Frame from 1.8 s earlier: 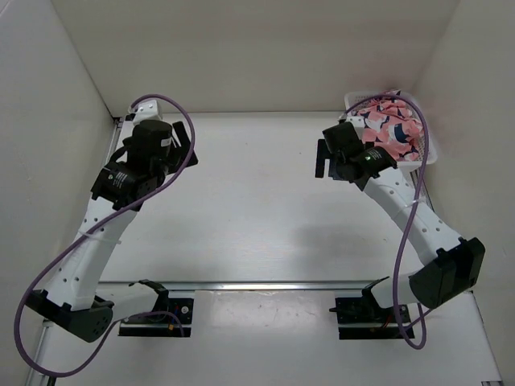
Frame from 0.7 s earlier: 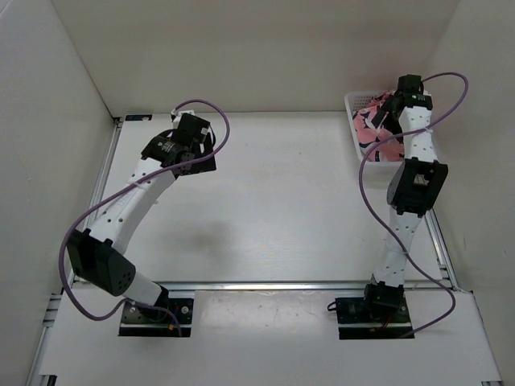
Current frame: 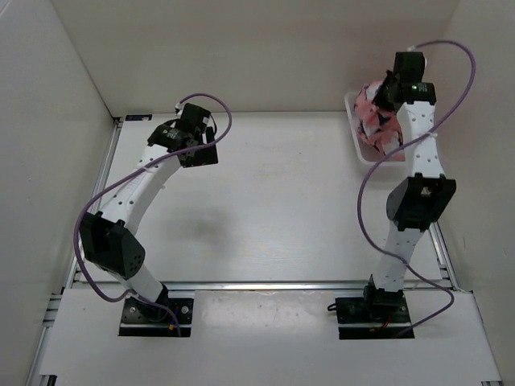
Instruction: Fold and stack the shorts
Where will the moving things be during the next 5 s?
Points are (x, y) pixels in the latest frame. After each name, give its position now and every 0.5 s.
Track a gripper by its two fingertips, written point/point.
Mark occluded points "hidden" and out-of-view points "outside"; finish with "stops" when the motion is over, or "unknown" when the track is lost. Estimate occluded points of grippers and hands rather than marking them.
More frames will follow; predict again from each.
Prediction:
pink shark-print shorts: (383, 119) (317, 174) (263, 219) (263, 217) (262, 205) (260, 187) (262, 186) (263, 173) (259, 168) (258, 182) (260, 185)
robot's left gripper: (179, 165)/(207, 161) (128, 143)/(157, 129) (183, 192)/(207, 187) (200, 250)/(220, 244) (221, 215)/(221, 215) (190, 173)/(213, 165) (201, 239)/(220, 228) (213, 211)/(213, 211) (190, 151)/(215, 143) (180, 213)/(196, 206) (191, 253)/(211, 241)
robot's right gripper: (378, 103)/(378, 103) (326, 87)/(326, 87) (333, 185)/(333, 185) (318, 241)/(339, 252) (317, 237)/(318, 238) (318, 208)/(318, 208) (321, 213)/(321, 213) (325, 206)/(325, 206) (320, 177)/(320, 177) (322, 200)/(322, 200) (324, 207)/(324, 207)

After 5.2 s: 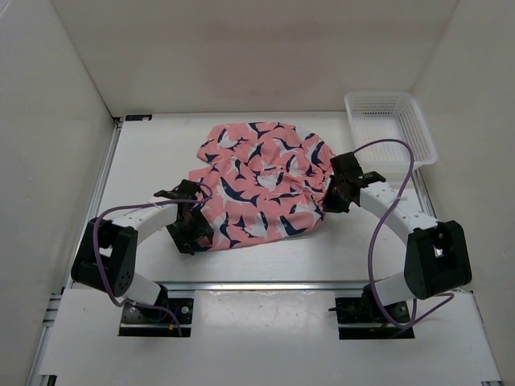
pink shark-print shorts: (261, 185) (265, 184) (266, 184) (266, 183) (269, 160) (255, 135) (230, 166) (247, 207) (243, 194) (243, 191) (256, 212)
robot's left gripper: (194, 252)/(210, 242) (208, 232)/(208, 232) (209, 231)/(209, 231) (208, 230)/(208, 230) (208, 188)/(208, 188) (151, 99)/(151, 99) (70, 113)/(70, 113) (168, 88)/(168, 88) (181, 108)/(181, 108) (176, 128)/(176, 128) (195, 212)/(195, 212)
robot's right gripper: (325, 209)/(325, 209) (317, 219)/(337, 227) (321, 231)/(332, 236) (323, 214)/(332, 219) (332, 191)/(332, 191) (353, 114)/(353, 114) (386, 142)/(386, 142) (349, 153)/(349, 153) (314, 151)/(314, 151) (313, 146)/(313, 146) (333, 185)/(333, 185)

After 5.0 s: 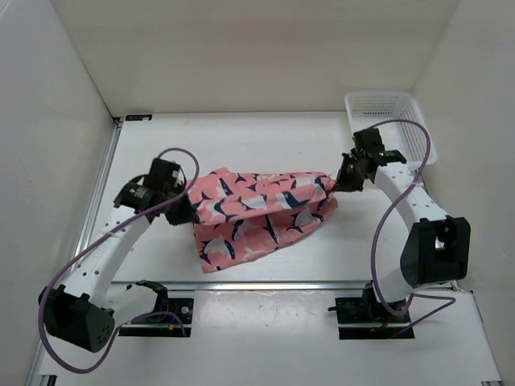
pink shark-print shorts: (257, 214) (265, 225) (263, 226) (261, 225) (246, 228) (240, 228) (255, 224) (264, 216) (257, 216) (251, 220) (249, 219)
robot's left gripper: (197, 217)/(197, 217) (205, 256)/(217, 251) (190, 233)/(214, 222) (193, 230)/(213, 221) (187, 200)/(208, 190) (162, 222)/(180, 209) (181, 217)/(181, 217) (205, 227)/(205, 227) (211, 222)/(211, 222) (212, 221)/(212, 221) (185, 203)/(199, 193)
robot's right gripper: (334, 189)/(334, 189) (346, 214)/(346, 214) (337, 211)/(358, 220) (337, 217)/(338, 218) (318, 217)/(337, 227) (312, 225)/(319, 227) (334, 215)/(334, 216) (344, 195)/(345, 195) (272, 185)/(273, 185) (237, 203)/(238, 203) (222, 205)/(243, 198)

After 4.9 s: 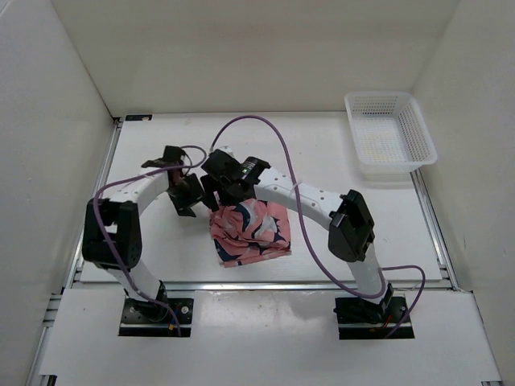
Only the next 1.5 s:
robot's left gripper: (195, 215)/(209, 206) (216, 184)/(216, 184) (222, 201)/(222, 201) (194, 156)/(220, 149)
robot's right gripper: (217, 206)/(240, 197) (269, 195)/(269, 195) (266, 212)/(270, 212) (305, 165)/(335, 169)

